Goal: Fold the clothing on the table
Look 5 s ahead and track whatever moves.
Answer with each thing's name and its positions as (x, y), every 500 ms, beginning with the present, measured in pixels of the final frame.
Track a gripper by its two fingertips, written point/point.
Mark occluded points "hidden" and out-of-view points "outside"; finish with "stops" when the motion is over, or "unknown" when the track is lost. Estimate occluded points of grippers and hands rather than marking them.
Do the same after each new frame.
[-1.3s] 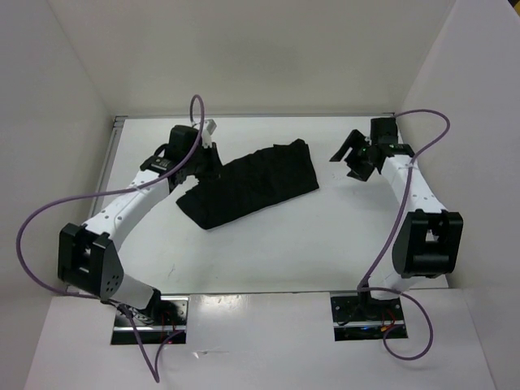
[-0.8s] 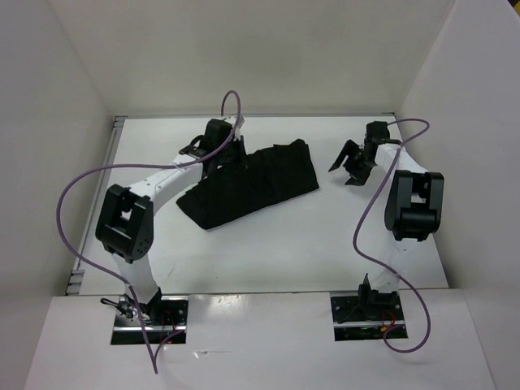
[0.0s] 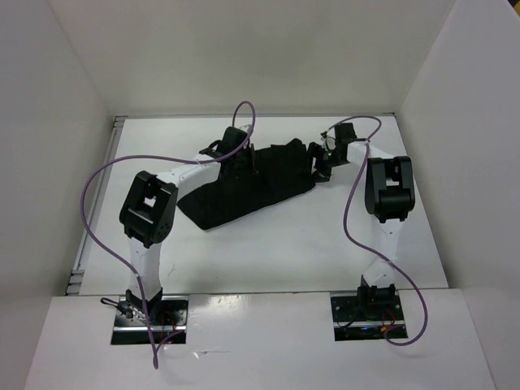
black garment: (250, 184) (251, 192) (253, 201) (260, 202) (274, 193) (279, 192) (283, 190) (281, 192) stops
robot's left gripper: (260, 174)/(260, 174) (256, 189)/(256, 189) (251, 194)/(251, 194) (232, 232)/(232, 232) (250, 199)/(250, 199) (262, 199)/(262, 199) (270, 210)/(270, 210) (289, 217)/(289, 217) (237, 160)/(245, 158) (206, 182)/(210, 180) (224, 186)/(227, 185)
robot's right gripper: (295, 174)/(306, 181) (299, 211)/(299, 211) (304, 219)/(304, 219) (305, 215)/(305, 215) (308, 220)/(308, 220) (315, 221)/(315, 221) (315, 219)/(315, 219) (299, 188)/(299, 188) (294, 193)/(294, 193) (292, 189)/(292, 189) (288, 187)/(288, 187)

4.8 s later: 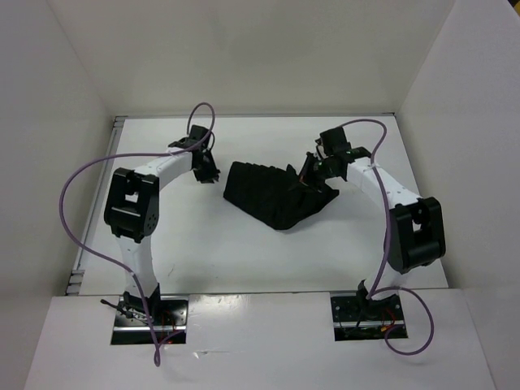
black garment: (278, 195) (279, 191) (272, 194) (272, 194) (272, 194) (272, 193) (267, 192) (261, 191) stops
robot's left gripper: (214, 181)/(217, 180) (238, 190)/(240, 189) (233, 194)/(236, 193) (255, 164)/(260, 163) (253, 174)/(271, 173) (248, 191)/(261, 191) (254, 199)/(254, 199) (240, 191)/(240, 191) (220, 190)/(220, 190) (200, 188)/(221, 181) (201, 196)/(223, 191)
robot's right gripper: (290, 190)/(290, 190) (273, 180)/(273, 180) (245, 189)/(253, 192) (269, 151)/(277, 155) (289, 169)/(297, 175) (291, 176)/(299, 182) (291, 179)/(299, 186) (284, 198)/(292, 203) (265, 206)/(272, 210) (266, 208)/(273, 211) (291, 188)/(301, 193)

